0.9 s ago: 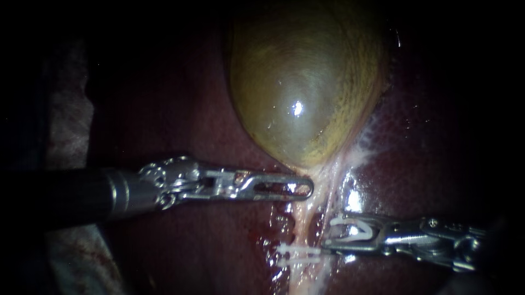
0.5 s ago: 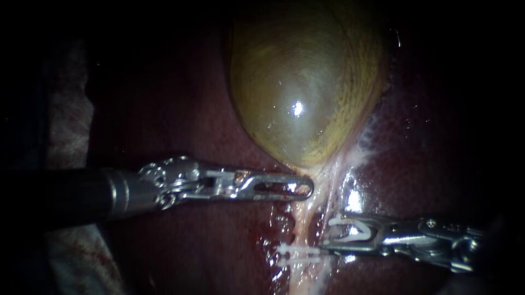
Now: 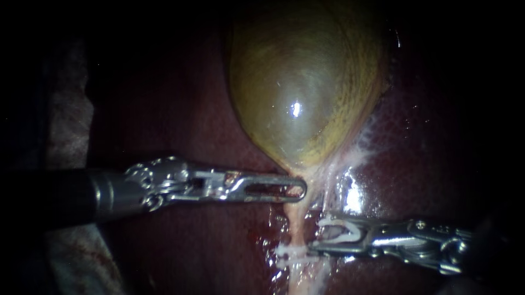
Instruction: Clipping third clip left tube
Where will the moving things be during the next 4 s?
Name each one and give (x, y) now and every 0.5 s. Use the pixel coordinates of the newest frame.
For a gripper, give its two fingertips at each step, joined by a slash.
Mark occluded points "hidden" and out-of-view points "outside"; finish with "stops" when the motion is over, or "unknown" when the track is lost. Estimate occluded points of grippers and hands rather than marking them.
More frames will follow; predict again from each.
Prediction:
white surgical clip: (339, 234) (328, 232) (318, 231) (307, 231) (304, 232) (295, 234) (282, 234) (280, 234) (274, 231)
pale pink duct: (296, 228) (290, 230) (285, 231) (281, 232) (281, 232) (280, 232) (277, 232) stops
left gripper: (307, 188)/(304, 191) (300, 192)/(296, 195) (292, 196)/(289, 198) (289, 197)/(285, 200) stops
right gripper: (320, 220)/(308, 247) (310, 218)/(298, 245) (299, 217)/(288, 243) (290, 218)/(278, 244) (289, 217)/(276, 245) (287, 220)/(268, 247) (278, 221)/(255, 245) (273, 222)/(254, 243) (257, 223)/(253, 234)

